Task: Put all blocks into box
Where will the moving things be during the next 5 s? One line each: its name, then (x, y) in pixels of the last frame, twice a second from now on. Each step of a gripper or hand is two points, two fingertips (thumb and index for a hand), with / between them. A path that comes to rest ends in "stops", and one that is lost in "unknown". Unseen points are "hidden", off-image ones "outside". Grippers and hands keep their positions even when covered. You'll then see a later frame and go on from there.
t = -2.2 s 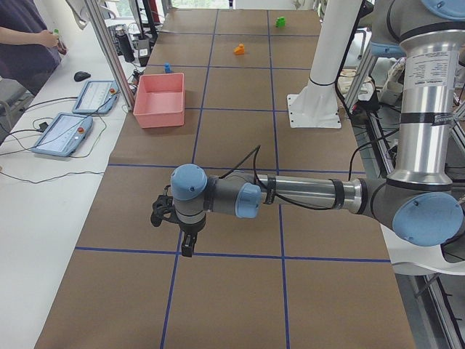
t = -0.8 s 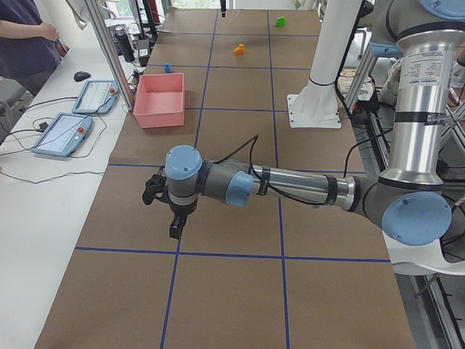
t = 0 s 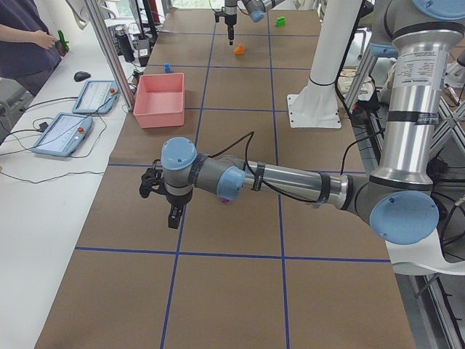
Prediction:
orange block: (239, 49) (239, 49) (238, 48) (236, 44) (229, 40) (216, 35) (201, 41) (186, 51) (171, 61) (159, 71) (160, 83)
hand on the left: (55, 39)/(56, 44) (53, 42)/(54, 48) (52, 45)/(52, 51) (51, 45)/(50, 52) (50, 48)/(48, 55) (48, 54)/(47, 60) (48, 56)/(47, 63) (48, 58)/(46, 65) (42, 69)/(42, 76) (38, 76)/(39, 84) (45, 65)/(45, 72)
hand on the right: (62, 45)/(65, 54) (62, 46)/(65, 54) (62, 47)/(65, 55) (62, 47)/(65, 55) (63, 47)/(65, 55) (63, 47)/(65, 55) (63, 47)/(65, 55) (62, 47)/(65, 55) (62, 48)/(64, 56) (62, 47)/(63, 55) (60, 35)/(61, 44)
robot's left gripper: (176, 225)/(183, 201) (176, 224)/(183, 201) (176, 224)/(183, 200) (176, 223)/(183, 200) (178, 208)/(185, 186) (192, 183)/(202, 165) (200, 184)/(215, 169) (205, 184)/(221, 172) (213, 184)/(228, 172) (215, 188)/(230, 176) (215, 192)/(230, 180)
robot's right gripper: (231, 45)/(229, 39) (240, 51)/(238, 45) (243, 53)/(242, 48) (239, 47)/(239, 45) (233, 36)/(233, 35) (219, 32)/(219, 30) (206, 43)/(207, 41) (188, 53)/(190, 50) (170, 60)/(171, 58) (160, 73)/(162, 70) (161, 82)/(162, 78)

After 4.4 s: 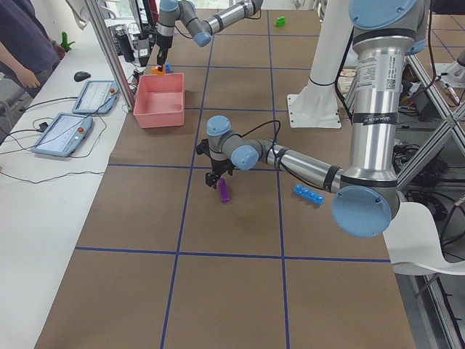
orange block: (158, 70) (160, 81) (161, 93) (162, 99) stops
purple block: (224, 190) (224, 190) (224, 190) (225, 189) (228, 186) (227, 172) (217, 145) (199, 114) (179, 97) (164, 85) (158, 82)
hand on the left: (37, 78)/(39, 86) (44, 66)/(45, 74) (50, 54)/(51, 62) (53, 38)/(54, 45) (51, 17)/(55, 23) (51, 7)/(56, 13) (52, 6)/(57, 12) (52, 5)/(57, 10) (55, 8)/(61, 12) (56, 10)/(64, 14) (56, 11)/(63, 16)
hand on the right: (62, 49)/(63, 57) (60, 37)/(61, 45) (59, 25)/(59, 33) (57, 20)/(57, 29) (55, 21)/(54, 31) (57, 20)/(54, 30) (61, 13)/(60, 21) (66, 1)/(70, 5) (69, 4)/(72, 9) (71, 7)/(73, 13) (72, 12)/(75, 18)
robot's left gripper: (215, 187)/(230, 175) (215, 191)/(230, 180) (217, 190)/(231, 179) (215, 193)/(229, 182) (220, 190)/(226, 186) (224, 176)/(228, 170) (211, 150)/(215, 145) (190, 111)/(193, 106) (167, 91)/(170, 86) (160, 86)/(162, 81) (150, 88)/(153, 83)
robot's right gripper: (161, 71)/(162, 68) (161, 81)/(162, 78) (159, 80)/(162, 73) (159, 68)/(163, 61) (161, 49)/(164, 41) (164, 37)/(164, 28) (167, 50)/(166, 41) (172, 60)/(171, 51) (170, 64)/(169, 54) (169, 70)/(168, 60) (170, 72)/(169, 65)

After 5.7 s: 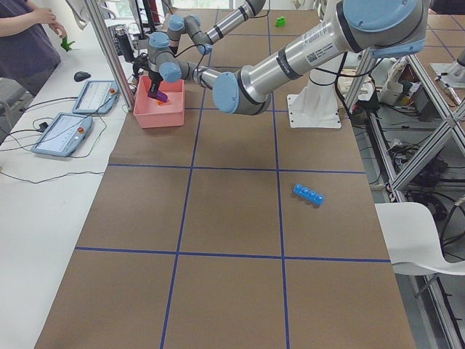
purple block: (159, 96) (163, 99) (168, 102) (172, 105) stops
hand on the left: (51, 12)/(57, 19) (52, 15)/(58, 23) (54, 19)/(59, 27) (55, 23)/(60, 30) (59, 21)/(69, 30) (60, 21)/(68, 29) (60, 21)/(65, 29) stops
hand on the right: (62, 28)/(64, 38) (61, 30)/(62, 39) (60, 32)/(60, 40) (60, 33)/(58, 41) (67, 27)/(69, 35) (70, 23)/(74, 30) (73, 21)/(78, 27) (74, 20)/(80, 25) (75, 21)/(81, 27) (76, 23)/(82, 29) (76, 26)/(80, 32)
robot's left gripper: (155, 98)/(157, 94) (162, 99)/(164, 94) (159, 98)/(162, 85) (155, 87)/(160, 74) (163, 106)/(171, 93) (187, 136)/(195, 122) (222, 153)/(228, 138) (253, 167)/(257, 151) (277, 180)/(281, 164) (291, 187)/(294, 171) (298, 196)/(301, 180)
robot's right gripper: (168, 69)/(168, 66) (161, 60)/(161, 57) (150, 53)/(150, 49) (147, 59)/(148, 56) (152, 77)/(152, 74) (155, 83)/(155, 74) (159, 73)/(161, 64) (179, 57)/(181, 49) (204, 44)/(204, 36) (220, 38)/(220, 29) (227, 36)/(226, 27)

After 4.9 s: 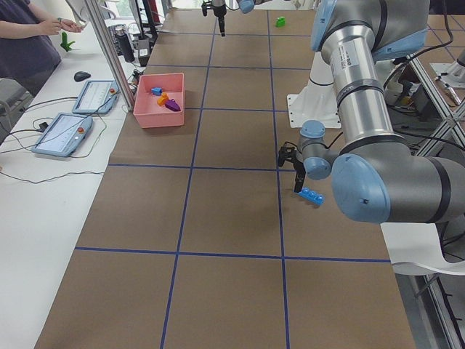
long blue block: (308, 195) (308, 195) (309, 185) (311, 174) (289, 154) (257, 129) (226, 105) (201, 86) (184, 78) (175, 82) (166, 86)
hand on the left: (60, 22)/(62, 28) (60, 21)/(64, 28) (55, 30)/(57, 37) (49, 39)/(48, 48) (49, 52)/(47, 62) (51, 67)/(49, 78) (53, 79)/(50, 92) stops
hand on the right: (76, 25)/(82, 30) (74, 31)/(76, 38) (69, 28)/(70, 35) (64, 24)/(64, 31) (63, 28)/(63, 35) (65, 36)/(66, 43) (66, 43)/(67, 49) (65, 43)/(67, 50) (63, 44)/(64, 51) stops
robot's left gripper: (296, 193)/(300, 177) (301, 198)/(305, 183) (305, 195)/(307, 188) (307, 177)/(308, 170) (294, 154)/(295, 147) (251, 125)/(252, 119) (218, 106)/(219, 100) (193, 86)/(193, 79) (179, 83)/(179, 77) (175, 85)/(175, 79) (160, 92)/(160, 86)
robot's right gripper: (225, 37)/(224, 28) (230, 34)/(229, 25) (233, 32)/(232, 23) (241, 25)/(238, 17) (248, 24)/(244, 17) (257, 21)/(253, 14) (270, 18)/(264, 13) (279, 18)/(274, 13) (282, 21)/(276, 16) stops

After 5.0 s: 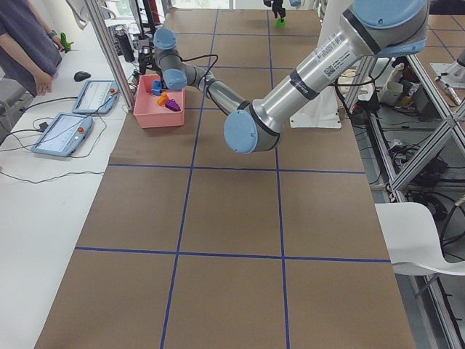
long blue block: (166, 86) (166, 91) (166, 96) (165, 100) (161, 102) (161, 102) hidden hidden hidden hidden (161, 102)
green block: (280, 22) (279, 22) (279, 22) (275, 20) (268, 15) (251, 9) (227, 9) (204, 10) (191, 34) (177, 59) (169, 78)
robot's left gripper: (160, 92)/(160, 86) (162, 92)/(161, 87) (162, 91)/(162, 83) (164, 87)/(163, 72) (171, 86)/(170, 71) (171, 98)/(170, 82) (164, 122)/(165, 106) (155, 155)/(160, 139) (153, 183)/(162, 168) (154, 199)/(165, 184) (156, 206)/(168, 191)
robot's right gripper: (282, 23)/(277, 19) (281, 23)/(276, 20) (279, 23)/(277, 22) (277, 24)/(275, 23) (268, 17)/(266, 16) (243, 5)/(241, 4) outside (196, 14)/(196, 11) (173, 39)/(174, 37) (165, 64)/(165, 61) (163, 79)/(163, 75)

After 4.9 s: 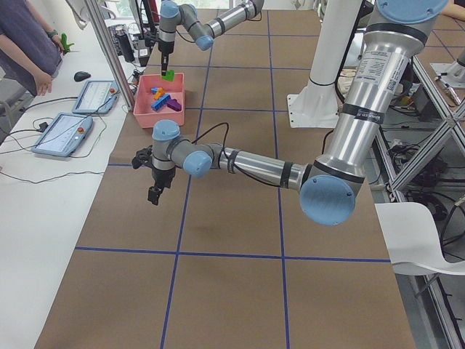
green block: (168, 76) (171, 83) (174, 90) (176, 94) stops
hand on the left: (53, 79)/(51, 92) (53, 79)/(51, 92) (53, 79)/(51, 92) (53, 78)/(51, 92) (53, 78)/(51, 92) (53, 78)/(51, 92) (55, 74)/(53, 87) (59, 65)/(59, 76) (64, 56)/(64, 65) (64, 48)/(66, 56) (60, 42)/(63, 50)
hand on the right: (62, 44)/(63, 52) (61, 44)/(62, 52) (61, 44)/(61, 52) (60, 44)/(61, 52) (61, 44)/(62, 52) (61, 44)/(62, 52) (60, 41)/(62, 49) (59, 36)/(60, 45) (57, 31)/(58, 40) (54, 26)/(55, 35) (50, 21)/(50, 29)
robot's left gripper: (156, 205)/(167, 189) (156, 208)/(168, 193) (148, 214)/(162, 198) (145, 225)/(161, 207) (160, 244)/(175, 221) (174, 267)/(186, 243) (186, 253)/(195, 228) (200, 249)/(206, 223) (200, 248)/(207, 223) (198, 247)/(205, 222) (197, 246)/(204, 221)
robot's right gripper: (164, 77)/(164, 74) (162, 78)/(162, 72) (161, 58)/(162, 51) (182, 34)/(180, 27) (202, 23)/(201, 17) (213, 21)/(212, 14) (219, 15)/(220, 9) (227, 9)/(227, 4) (232, 5)/outside (234, 3)/outside (235, 3)/outside

